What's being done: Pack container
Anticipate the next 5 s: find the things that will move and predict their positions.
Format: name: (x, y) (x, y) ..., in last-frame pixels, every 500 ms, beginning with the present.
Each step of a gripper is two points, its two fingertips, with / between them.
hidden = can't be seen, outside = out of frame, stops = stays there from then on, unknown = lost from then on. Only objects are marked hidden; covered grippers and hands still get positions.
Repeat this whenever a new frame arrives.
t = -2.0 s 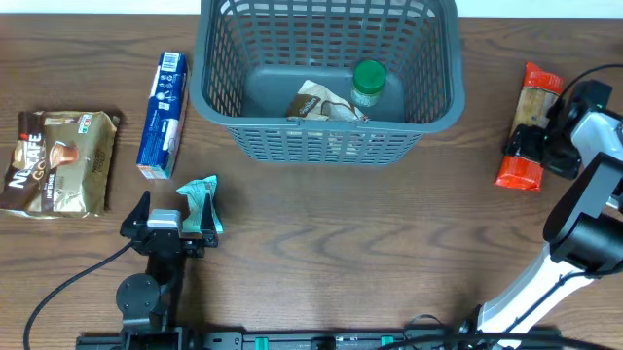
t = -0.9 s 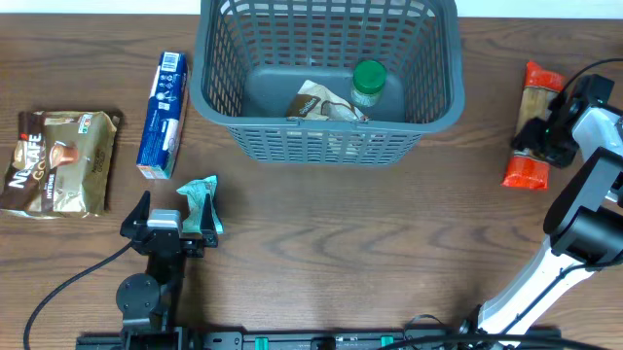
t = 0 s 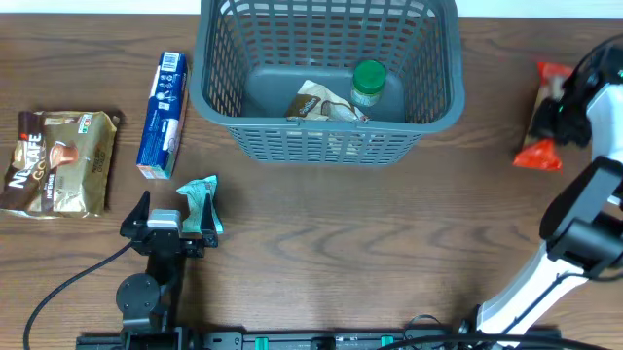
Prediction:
orange spaghetti packet: (548, 116) (561, 32) (390, 30) (346, 60) (347, 89) (344, 101) (335, 98) stops
right gripper: (532, 122)/(564, 129) (555, 49)/(588, 52) (418, 64)/(443, 39) (383, 82)/(397, 57) (369, 101)/(378, 79) (352, 95)/(373, 75) outside outside outside outside outside

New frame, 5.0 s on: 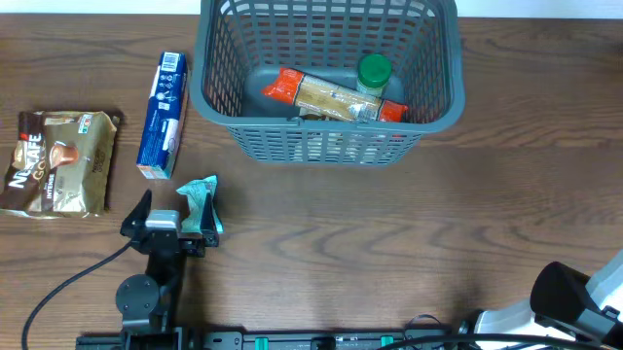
long blue box: (163, 115) (163, 115) (163, 115) (163, 115) (163, 115) (163, 115) (162, 113) (161, 111) (76, 10) (160, 29) (244, 49)
left gripper: (149, 190)/(209, 193) (97, 182)/(172, 180) (96, 130)/(173, 128) (95, 104)/(164, 102) (107, 101)/(166, 101) (129, 111)/(181, 114) (140, 115)/(183, 120) (144, 113)/(174, 118) (51, 15)/(97, 21) (131, 31)/(166, 46) (211, 47)/(235, 71)

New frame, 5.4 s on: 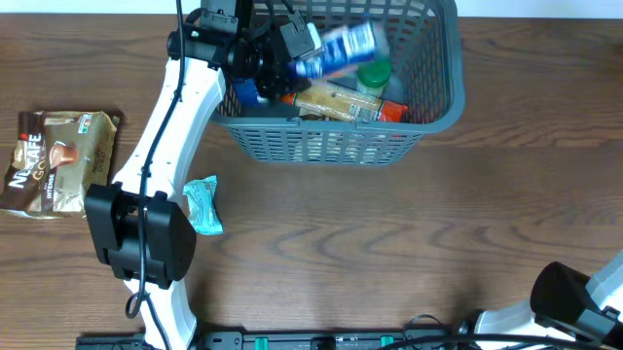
long blue box: (311, 64) (308, 105) stops
small teal packet: (200, 205) (200, 205) (200, 205) (200, 205) (200, 205) (200, 205) (200, 205) (200, 204) (191, 182) (171, 94) (207, 18)
left gripper: (275, 60)/(290, 91) (241, 40)/(271, 75) (102, 98)/(187, 94) (127, 166)/(198, 157) (152, 187)/(217, 181) (172, 205)/(230, 200) (175, 205)/(228, 199) (184, 204)/(224, 201) (180, 183)/(207, 180) (152, 110)/(180, 106) (183, 44)/(209, 45)

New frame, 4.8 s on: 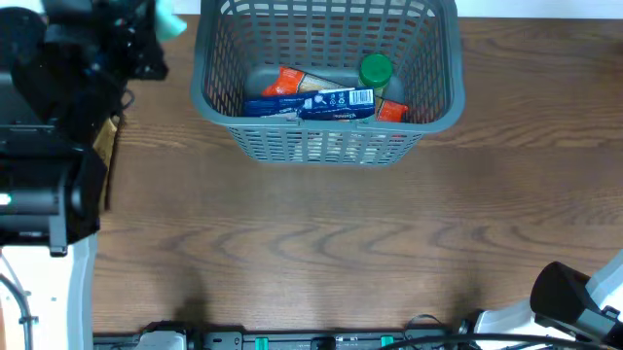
small teal packet: (162, 10) (274, 31) (325, 50) (336, 66) (340, 73) stops
left gripper: (134, 47)/(164, 43) (255, 40)/(278, 48) (268, 41)/(303, 49) (209, 48)/(269, 47) (149, 71)/(217, 68) (89, 106)/(153, 104) (42, 135)/(101, 134) (47, 141)/(101, 141) (50, 151)/(99, 151) (56, 151)/(94, 151) (58, 144)/(88, 144)

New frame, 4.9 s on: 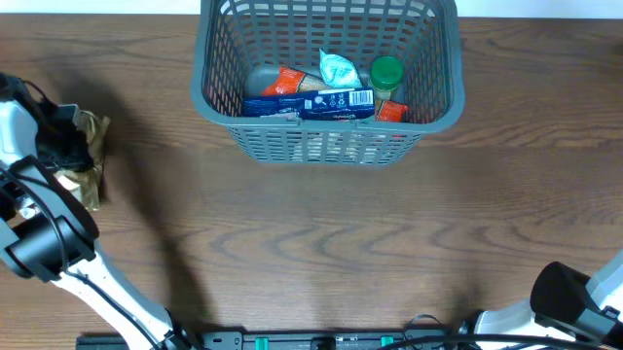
gold Nescafe coffee bag: (56, 160) (51, 118) (47, 75) (82, 38) (250, 29) (334, 52) (356, 74) (359, 77) stops
left gripper: (60, 152)/(90, 152) (51, 113)/(81, 114) (42, 75)/(73, 77) (70, 39)/(100, 46) (232, 23)/(254, 47) (318, 43)/(336, 63) (296, 44)/(340, 78) (150, 58)/(208, 68) (5, 73)/(76, 58) stops

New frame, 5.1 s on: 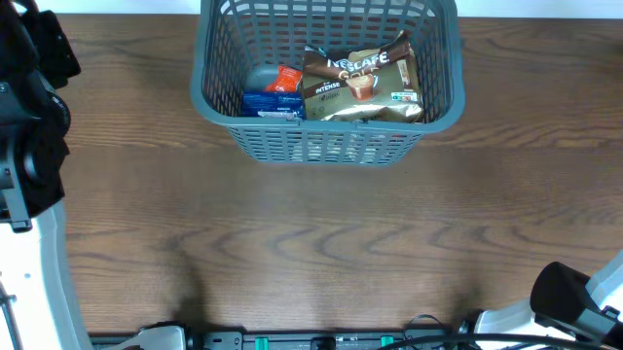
right gripper: outside outside (621, 86)/(621, 92) (571, 122)/(621, 129) (507, 156)/(596, 161) (480, 166)/(568, 169) (468, 173)/(552, 175) (456, 180)/(536, 180) (447, 183)/(524, 182) (443, 185)/(517, 182) (440, 184)/(513, 182)

